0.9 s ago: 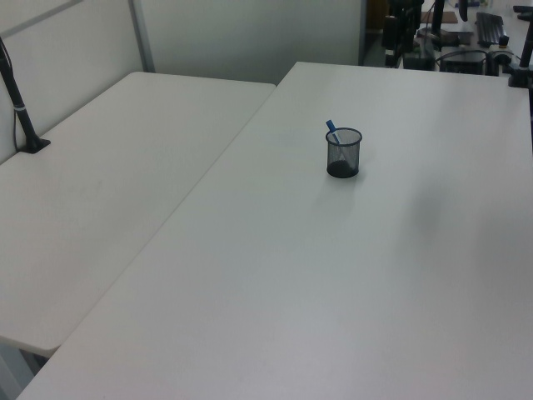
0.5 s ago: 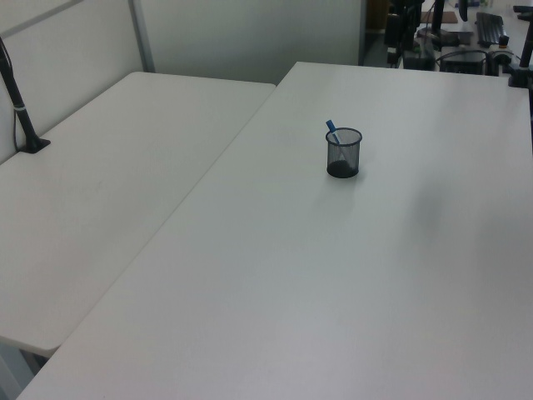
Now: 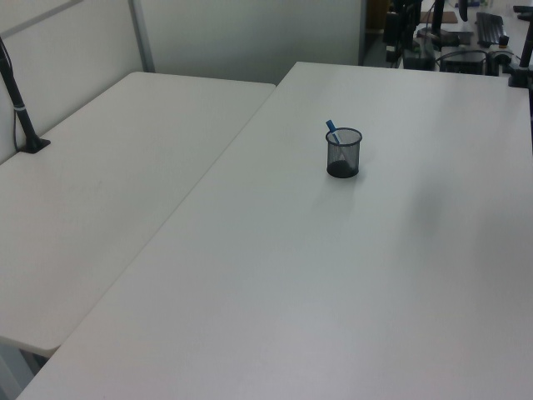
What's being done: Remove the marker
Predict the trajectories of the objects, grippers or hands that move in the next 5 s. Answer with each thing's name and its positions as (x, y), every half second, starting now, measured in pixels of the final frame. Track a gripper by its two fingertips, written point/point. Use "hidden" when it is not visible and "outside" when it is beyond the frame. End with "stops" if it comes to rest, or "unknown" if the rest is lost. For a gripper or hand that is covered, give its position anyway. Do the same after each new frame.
blue and white marker: (341, 145) (341, 145) (341, 145) (341, 145) (341, 145) (341, 145) (341, 146) (341, 147) (345, 139) (358, 105) (392, 91)
black mesh pen cup: (343, 153) (343, 153) (343, 153) (343, 153) (343, 153) (343, 153) (343, 153) (344, 155) (346, 156) (353, 154) (355, 153)
gripper: (405, 50)/(391, 62) (384, 55)/(369, 68) (352, 78)/(335, 89) (345, 86)/(324, 94) (337, 104)/(317, 112) (332, 114)/(315, 122) (328, 124)/(316, 132) (326, 130)/(321, 133) (331, 123)/(328, 125) (341, 86)/(338, 88) (376, 61)/(373, 63)

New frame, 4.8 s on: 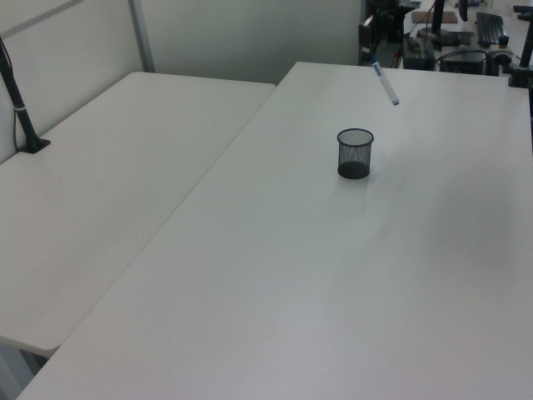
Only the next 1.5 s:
blue and white marker: (384, 81) (409, 115) (408, 168) (396, 203)
gripper: (367, 61)/(364, 63) (392, 97)/(391, 99) (383, 154)/(383, 157) (368, 206)/(368, 210)

